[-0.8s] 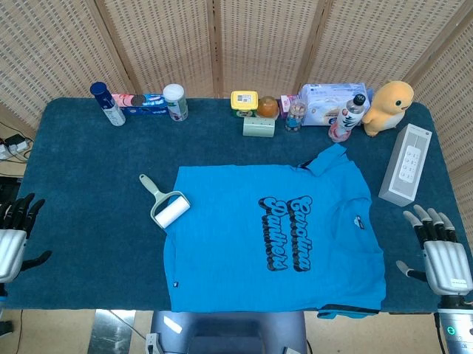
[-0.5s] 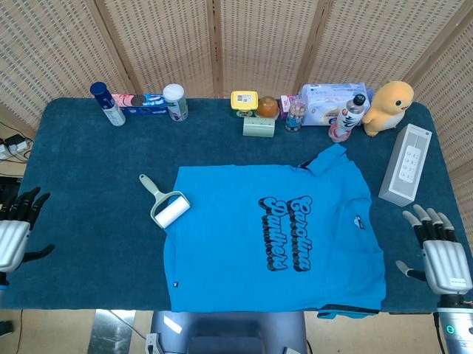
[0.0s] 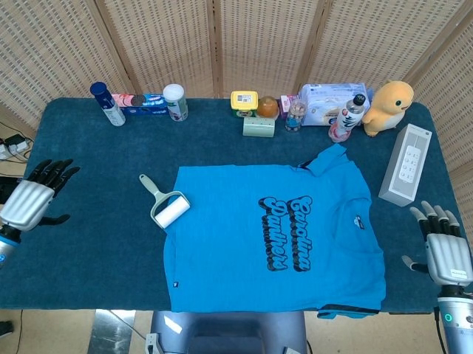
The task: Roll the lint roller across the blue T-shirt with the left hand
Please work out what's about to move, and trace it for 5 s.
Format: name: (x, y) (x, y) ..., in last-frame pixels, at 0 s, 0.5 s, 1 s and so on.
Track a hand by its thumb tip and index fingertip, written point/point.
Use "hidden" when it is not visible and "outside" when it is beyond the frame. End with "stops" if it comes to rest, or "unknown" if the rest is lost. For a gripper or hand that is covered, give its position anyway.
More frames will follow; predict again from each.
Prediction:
pale green lint roller: (167, 204) (167, 204) (167, 204) (167, 204) (164, 205) (164, 206) (166, 205) (171, 196) (169, 188) (177, 191) (182, 194)
left robot hand: (69, 217)/(79, 168) (107, 211)/(126, 169) (138, 206)/(165, 170) (144, 209)/(167, 179) (145, 208)/(158, 188) (148, 204)/(154, 191) (155, 200)/(158, 191) (159, 192)/(161, 185) (156, 190)/(157, 181) (166, 194)/(166, 185) (171, 197)/(171, 188)
right robot hand: (404, 257)/(412, 209) (411, 257)/(420, 209) (417, 256)/(428, 210) (419, 256)/(432, 210) stops

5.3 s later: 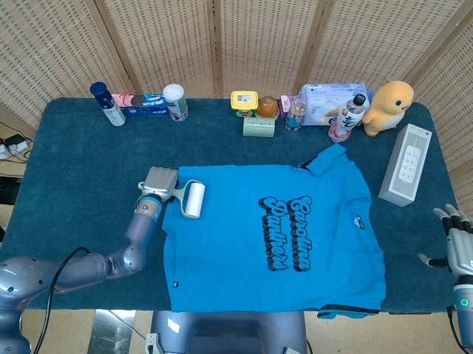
pale green lint roller: (181, 195) (188, 198) (198, 199) (211, 200) (224, 198) (250, 198) (246, 200) (227, 195) (201, 191) (179, 189) (183, 196)
left robot hand: (171, 199)/(171, 190) (179, 201)/(179, 192) (190, 204)/(191, 195) (205, 206)/(206, 197) (219, 204)/(219, 195) (244, 205)/(245, 195) (241, 207)/(242, 196) (222, 203)/(224, 193) (196, 199)/(197, 189) (174, 197)/(176, 186) (174, 206)/(184, 177)

